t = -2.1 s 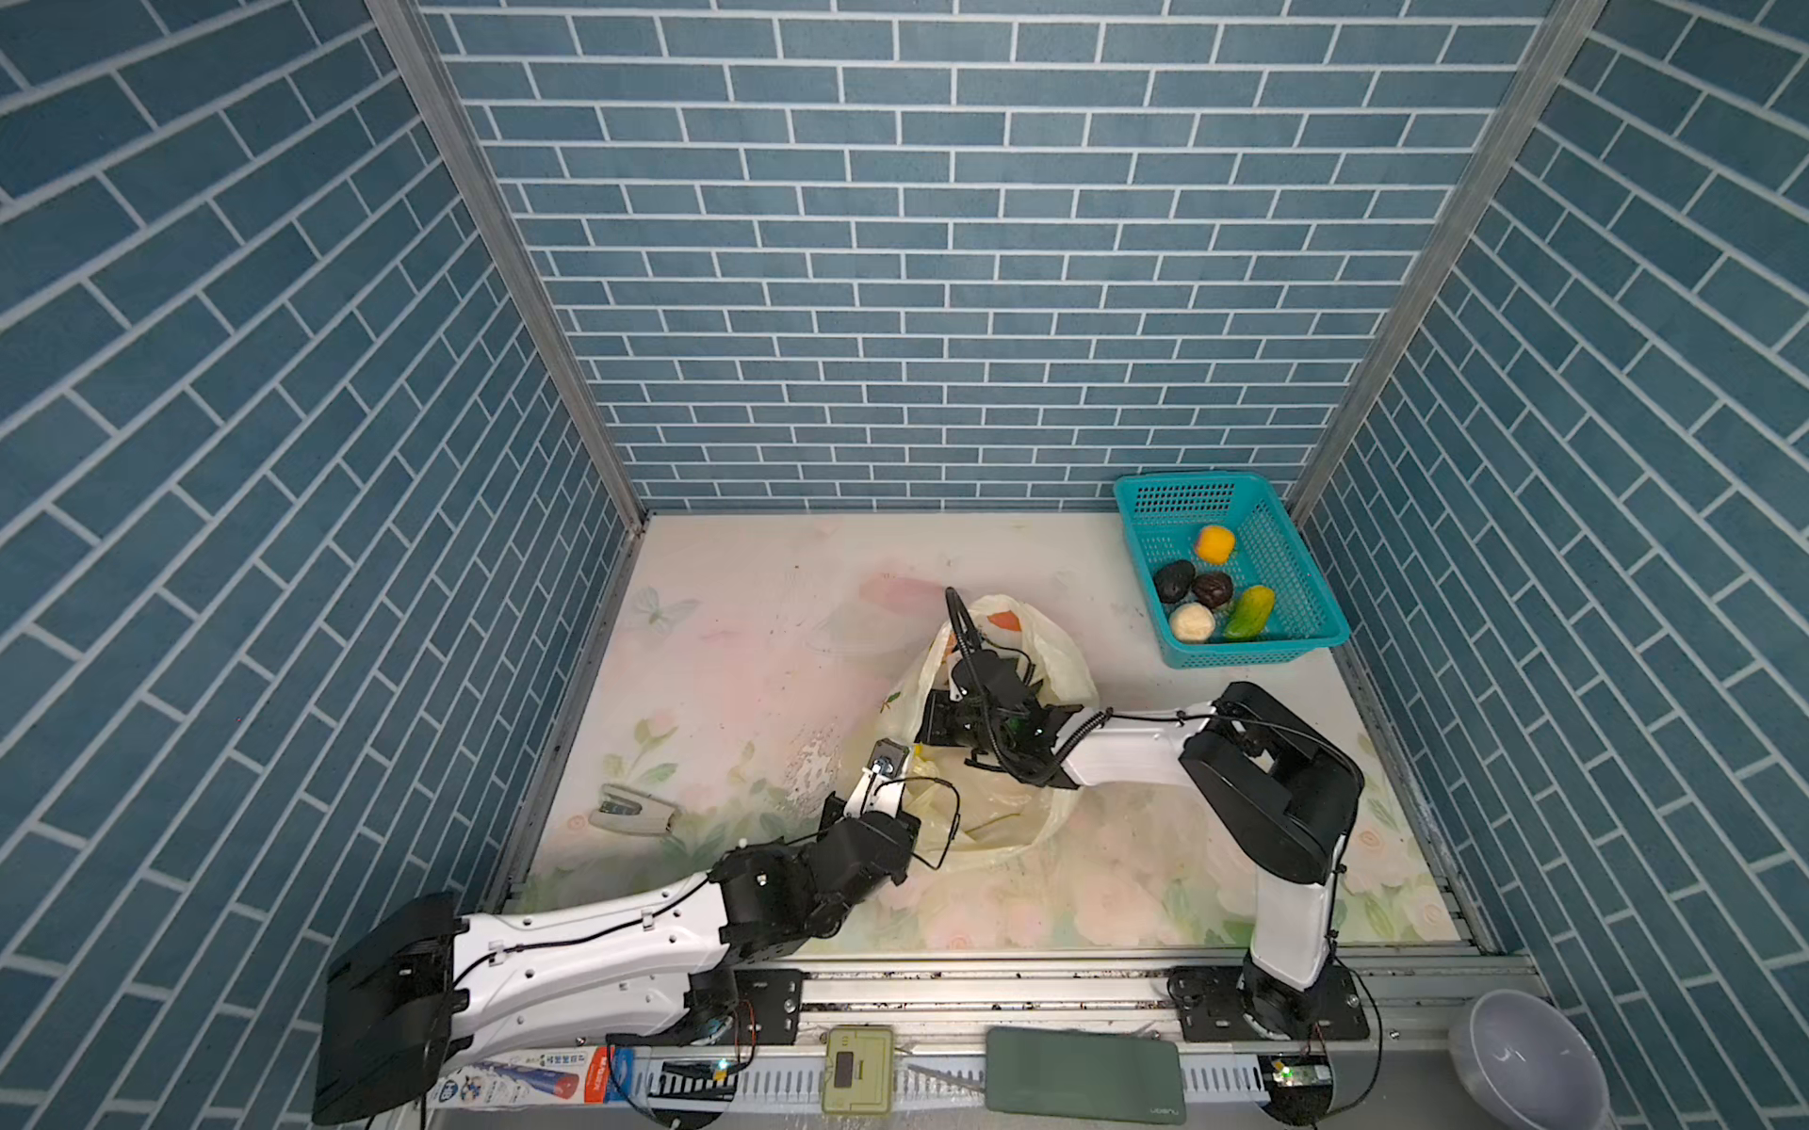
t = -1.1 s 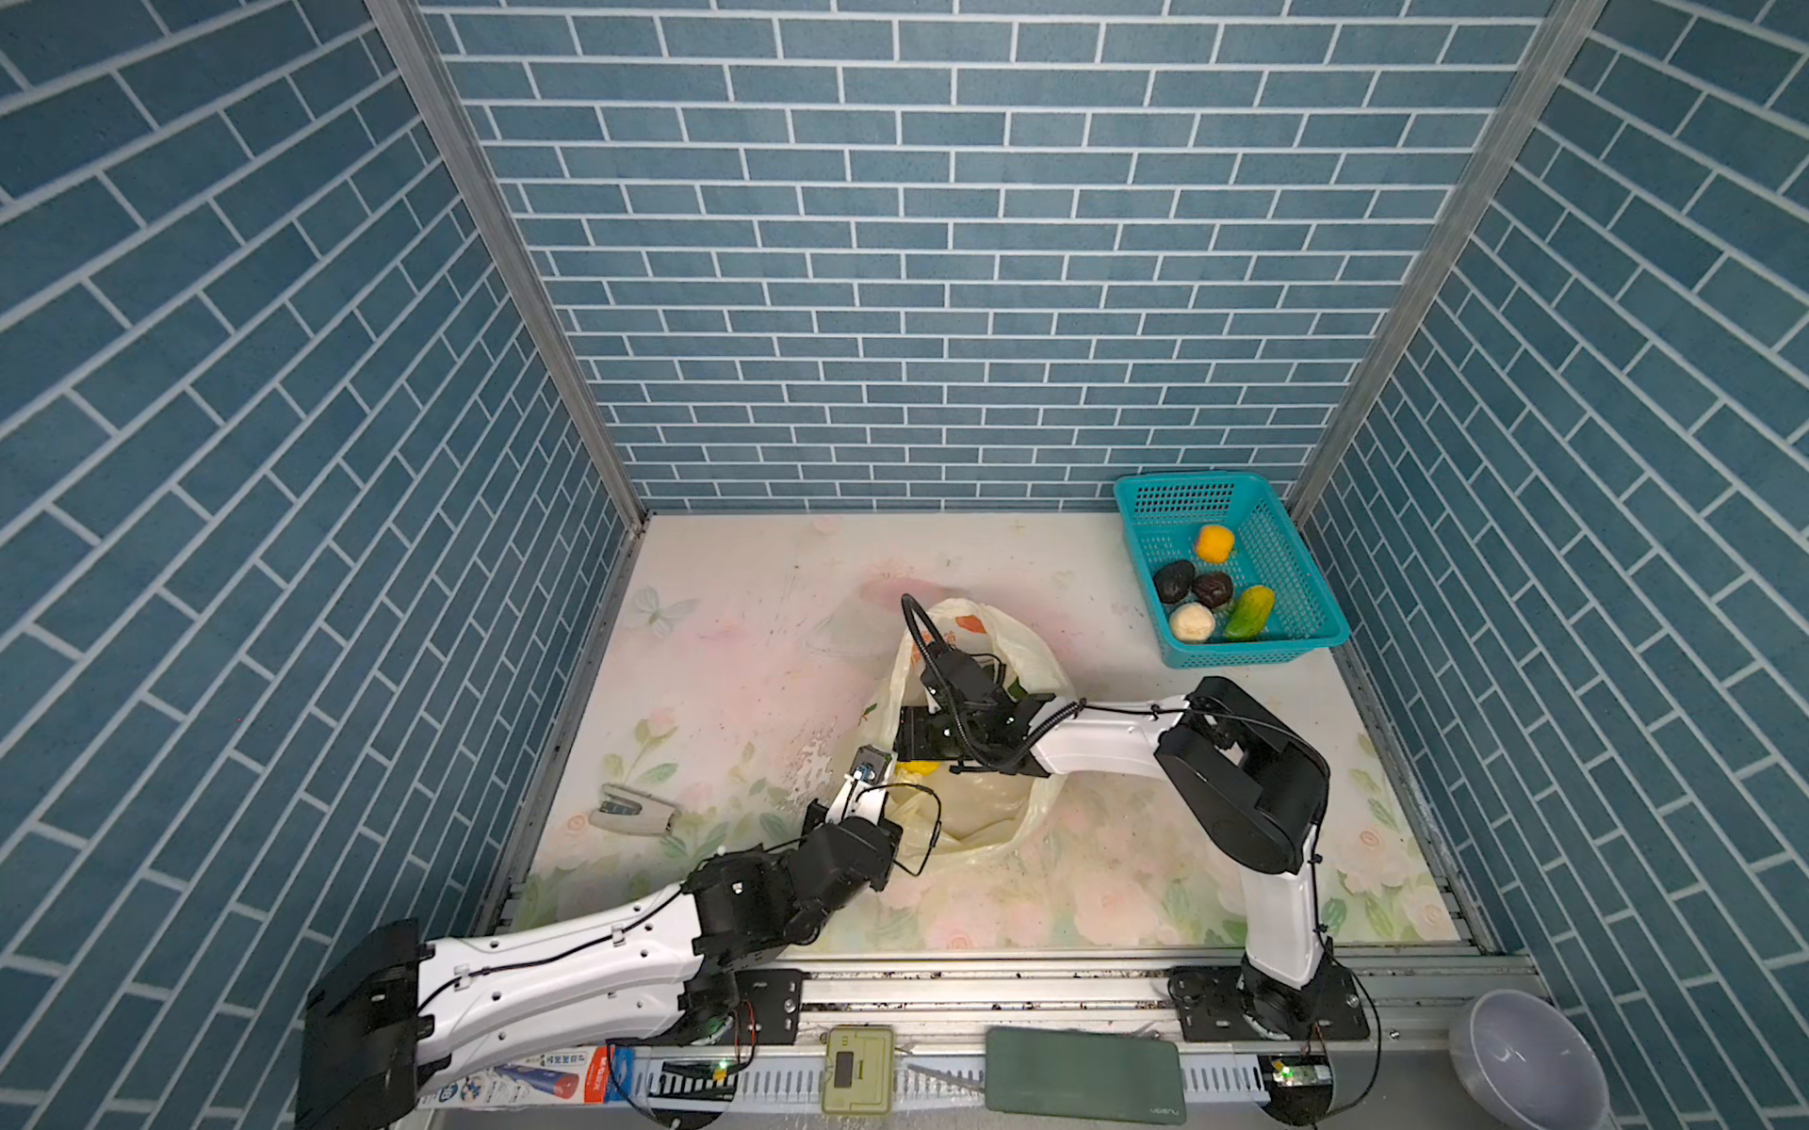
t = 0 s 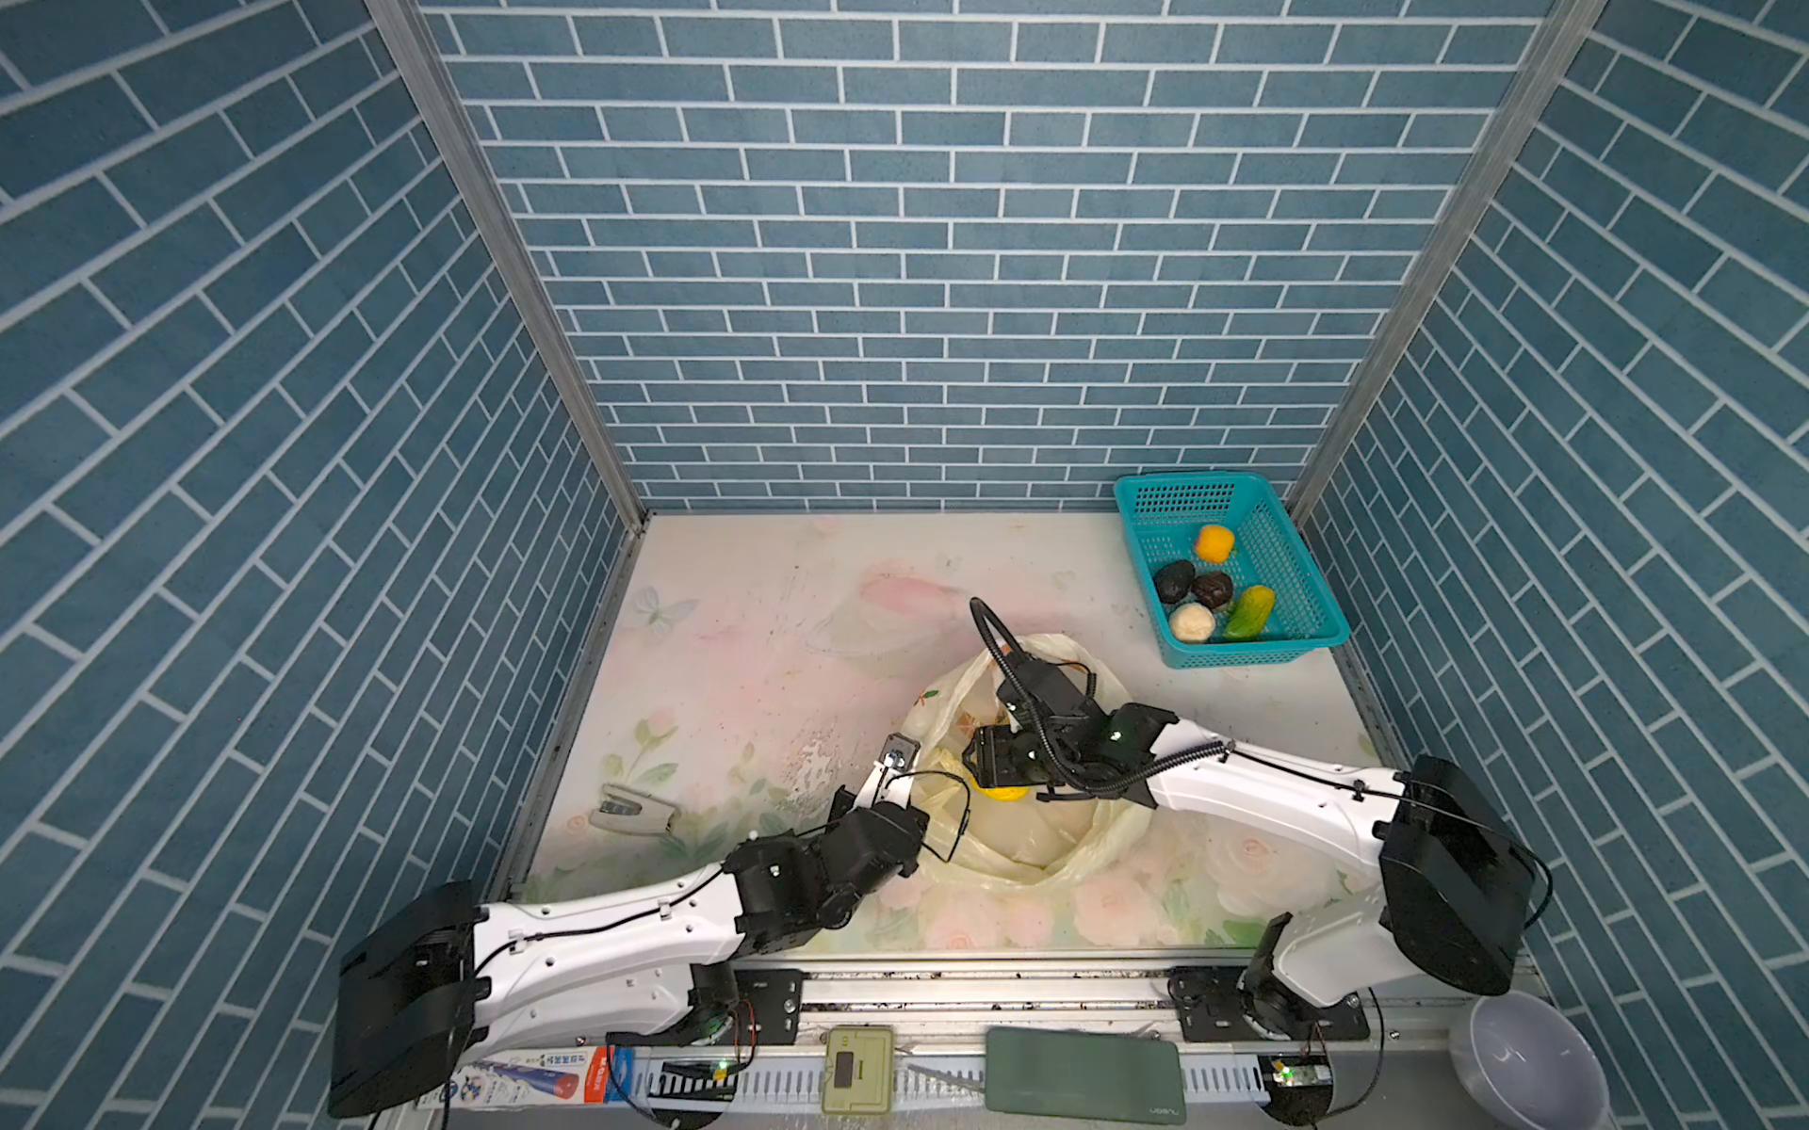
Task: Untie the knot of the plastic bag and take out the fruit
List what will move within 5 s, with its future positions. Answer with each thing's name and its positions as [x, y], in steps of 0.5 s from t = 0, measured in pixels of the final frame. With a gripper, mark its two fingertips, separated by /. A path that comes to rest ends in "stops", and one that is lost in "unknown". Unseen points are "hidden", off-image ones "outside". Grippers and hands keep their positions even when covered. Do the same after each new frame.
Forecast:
large yellow fruit: [1006, 783] [1015, 791] [1046, 754] [1140, 664] [1217, 604] [1237, 589] [1244, 572] [1232, 554] stops
robot's right gripper: [965, 759]/[1005, 756] [977, 775]/[1016, 770] [1013, 751]/[1051, 747] [1114, 634]/[1150, 644] [1205, 570]/[1237, 592] [1235, 531]/[1273, 557] [1236, 543]/[1279, 570] [1177, 576]/[1221, 598] [1064, 711]/[1108, 717] [1014, 785]/[1060, 773] [1019, 781]/[1068, 773]

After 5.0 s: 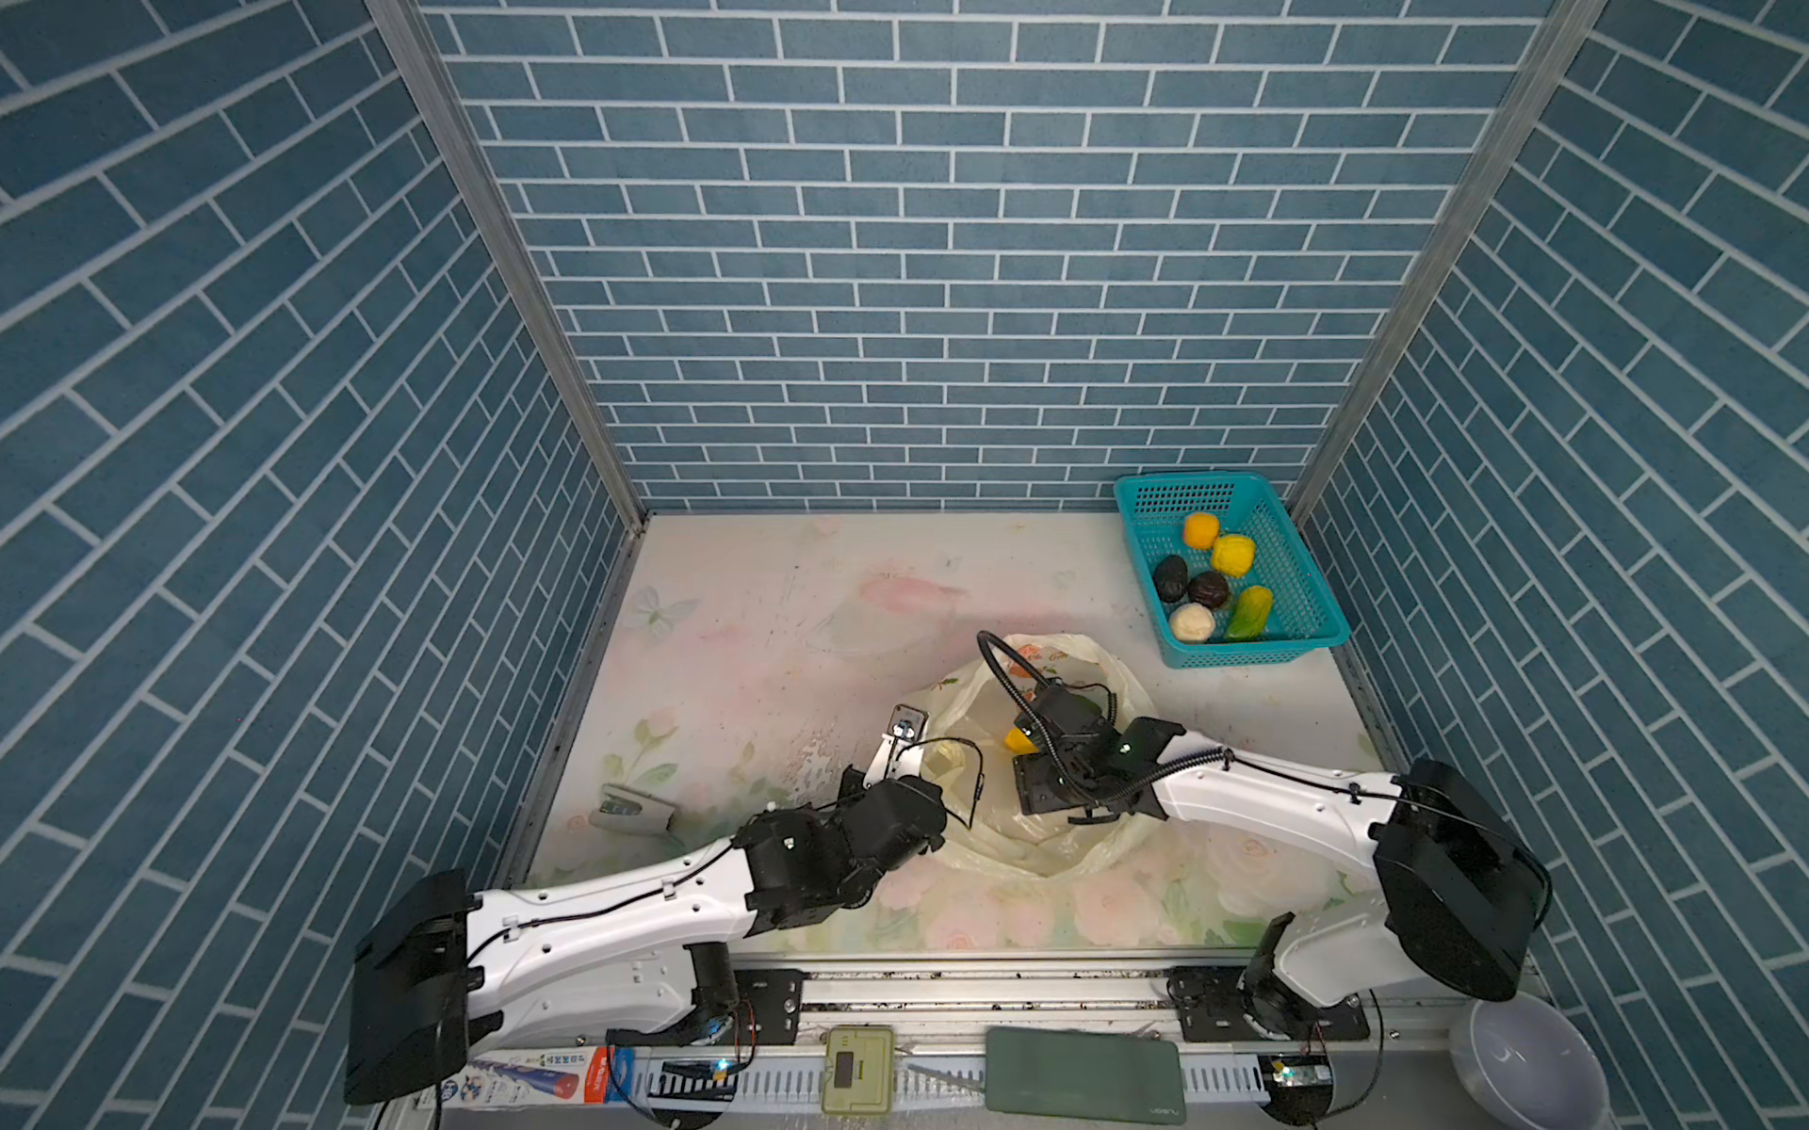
small yellow fruit: [1026, 740] hidden hidden [1001, 737] [1024, 758] [1112, 694] [1161, 619] [1174, 572] [1164, 549] [1150, 534] [1150, 534]
robot's right gripper: [1019, 784]/[1067, 776] [1005, 735]/[1055, 734] [998, 731]/[1031, 731] [989, 723]/[1017, 722] [1006, 742]/[1035, 739] [1093, 682]/[1123, 686] [1151, 595]/[1178, 606] [1162, 555]/[1184, 568] [1171, 526]/[1204, 546] [1181, 532]/[1218, 553] [1151, 582]/[1192, 600]

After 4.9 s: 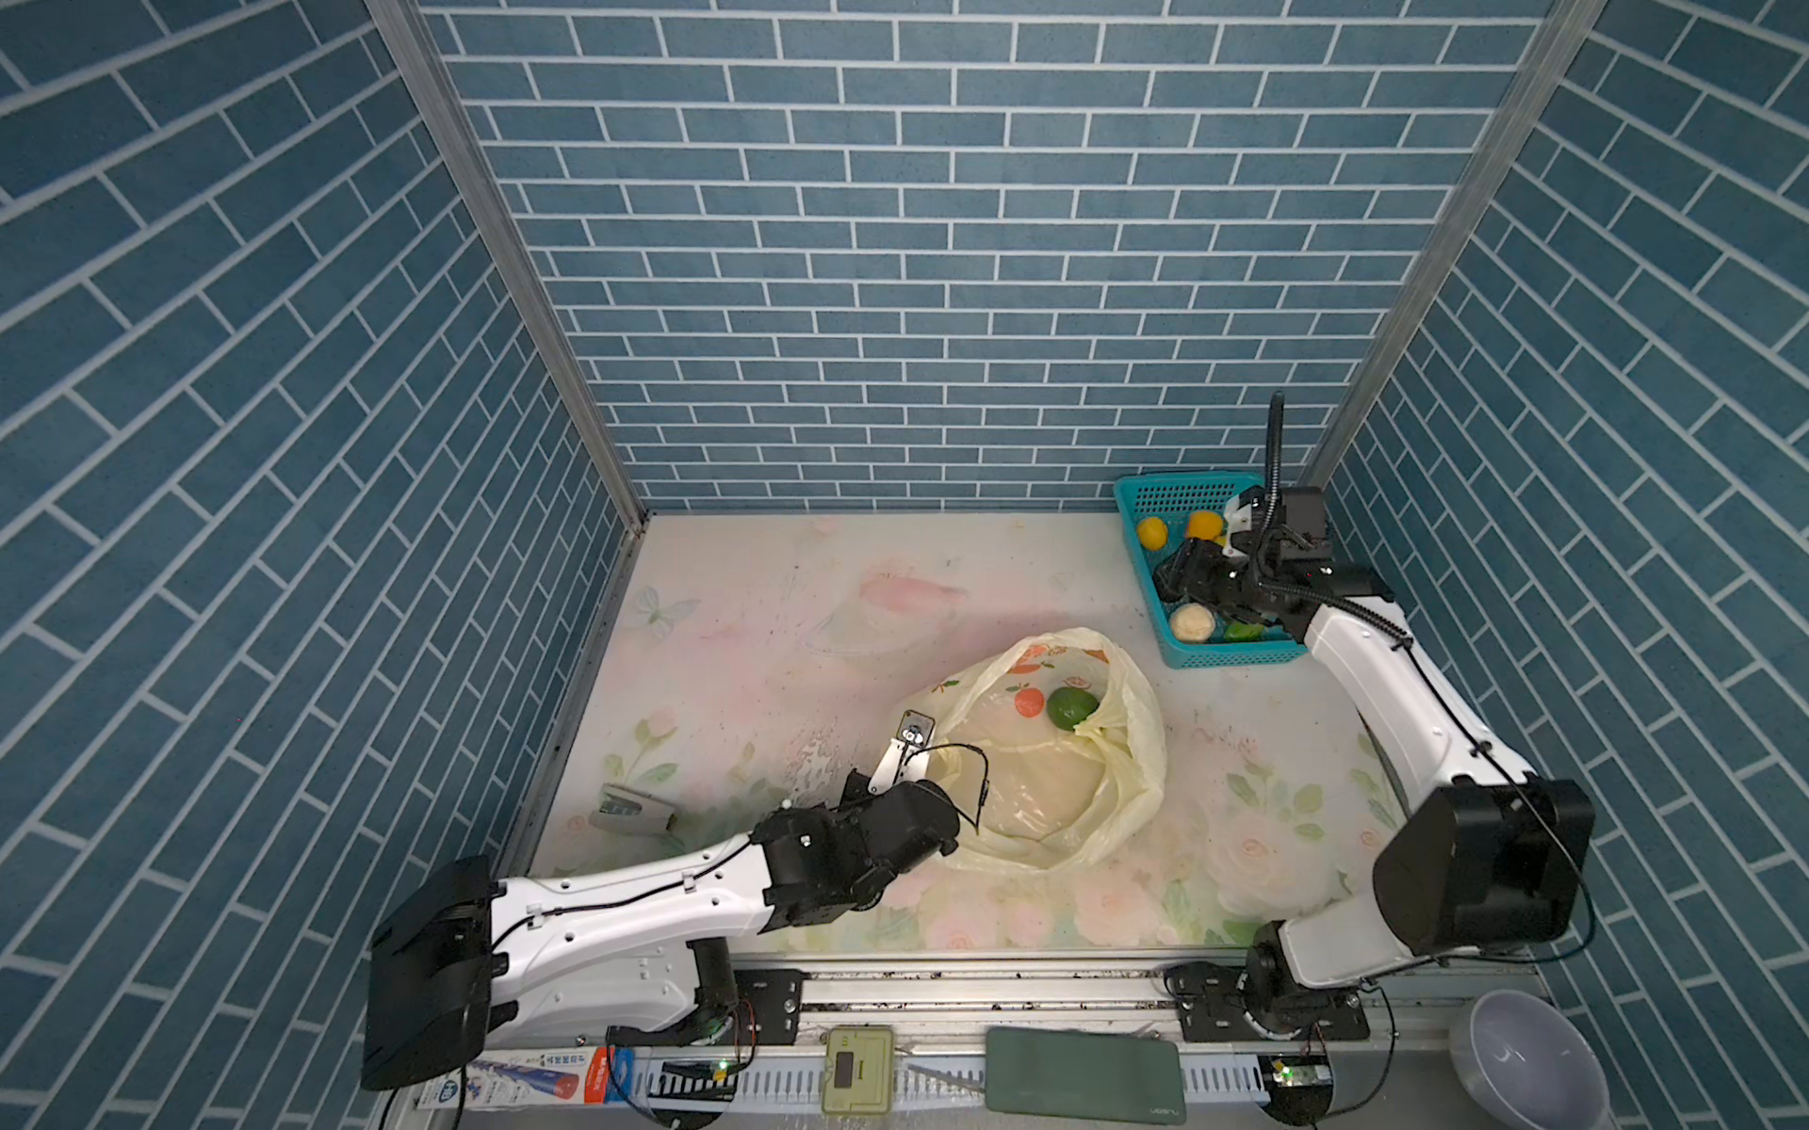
dark green avocado: [1071, 706] [1071, 706] hidden hidden hidden hidden hidden hidden [1009, 760] [1035, 758] [1092, 713]
robot's left gripper: [912, 770]/[914, 771] [917, 765]/[919, 766] [917, 759]/[919, 760] [917, 762]/[919, 762] [923, 780]/[925, 781] [947, 790]/[949, 791] [951, 794]/[953, 796] [952, 788]/[954, 789] [934, 779]/[936, 780] [926, 772]/[928, 773] [919, 768]/[921, 770]
robot's right gripper: [1160, 569]/[1201, 587] [1084, 682]/[1127, 688] [1026, 786]/[1066, 774] [1005, 766]/[1043, 758] [1021, 717]/[1067, 712] [1026, 705]/[1078, 708] [1029, 694]/[1073, 699] [997, 691]/[1039, 693] [984, 730]/[1028, 727] [1010, 758]/[1055, 752] [1093, 685]/[1140, 691]

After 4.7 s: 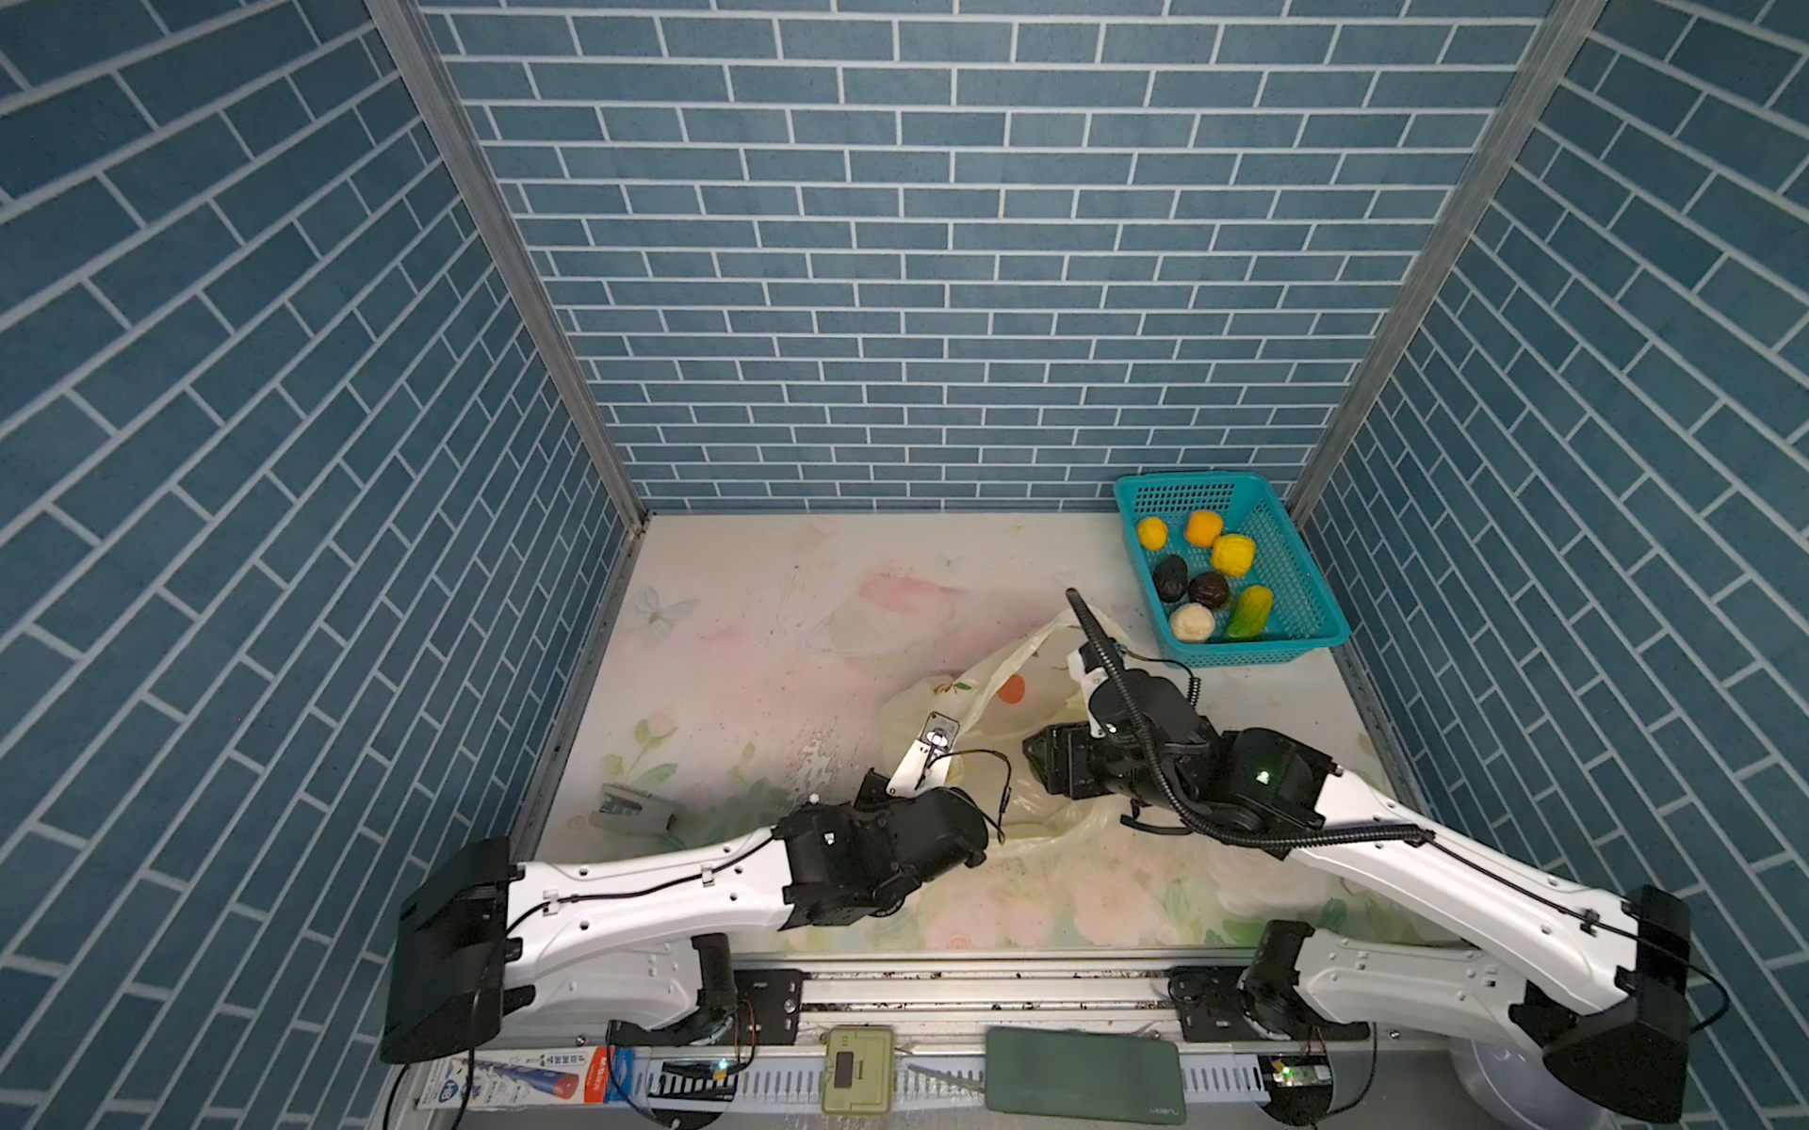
pale yellow plastic bag: [1029, 740] [1029, 738] [1029, 735] [1029, 734] [1029, 734] [1029, 734] [1025, 729] [1019, 699] [1018, 653] stops
dark green avocado: [1052, 757] [1119, 684] [1186, 611] [1214, 576] [1204, 581] stops
robot's left gripper: [923, 770]/[926, 771] [917, 769]/[919, 770] [917, 769]/[919, 770] [914, 770]/[916, 771] [913, 771]/[915, 772] [913, 771]/[915, 772] [909, 762]/[911, 763] [897, 718]/[899, 719] [907, 688]/[914, 690] [881, 669]/[943, 692] [802, 707]/[872, 728]
robot's right gripper: [1028, 743]/[1074, 738] [1137, 647]/[1185, 658] [1183, 587]/[1223, 608] [1202, 538]/[1237, 560] [1199, 535]/[1239, 559] [1195, 536]/[1244, 563] [1200, 537]/[1253, 565] [1169, 616]/[1227, 640] [1165, 676]/[1225, 699] [1161, 681]/[1225, 699] [1196, 661]/[1268, 678]

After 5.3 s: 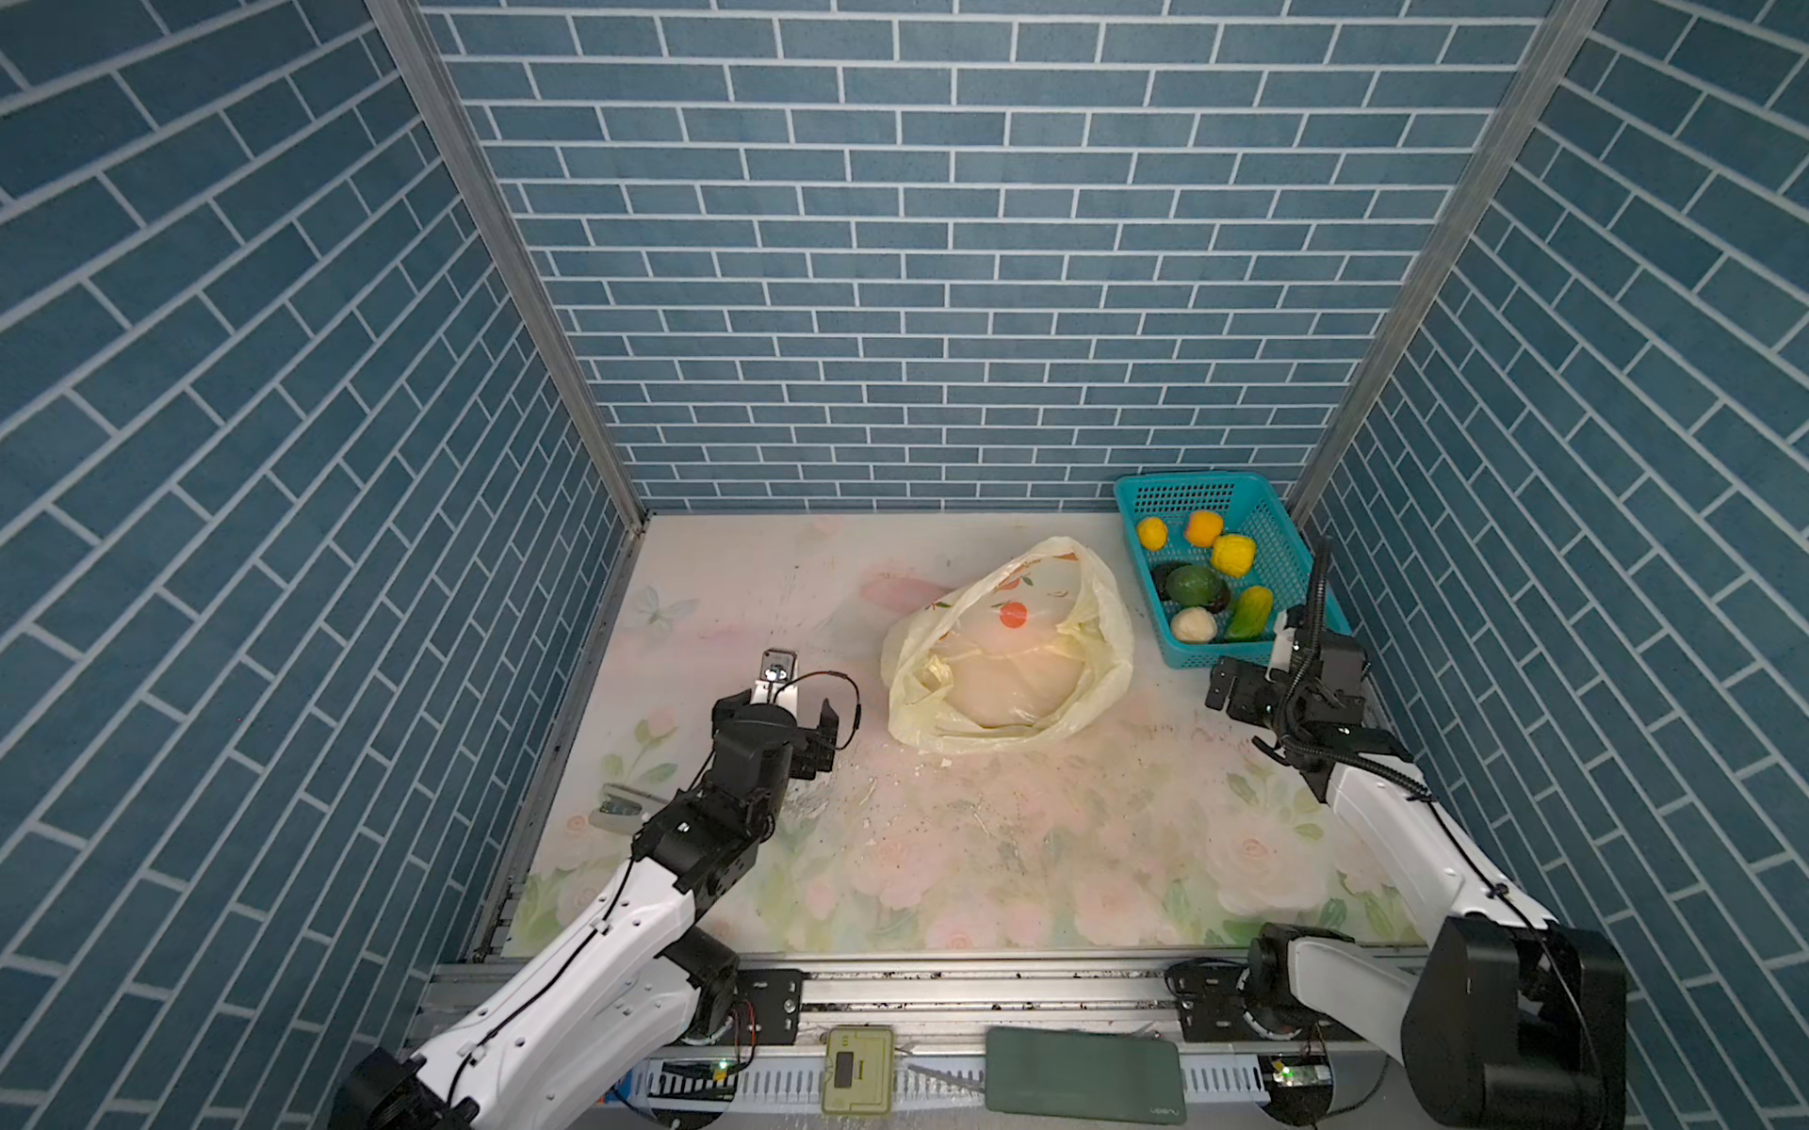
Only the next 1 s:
robot's left gripper: [753, 694]/[825, 704] [714, 681]/[781, 685] [714, 672]/[779, 675]

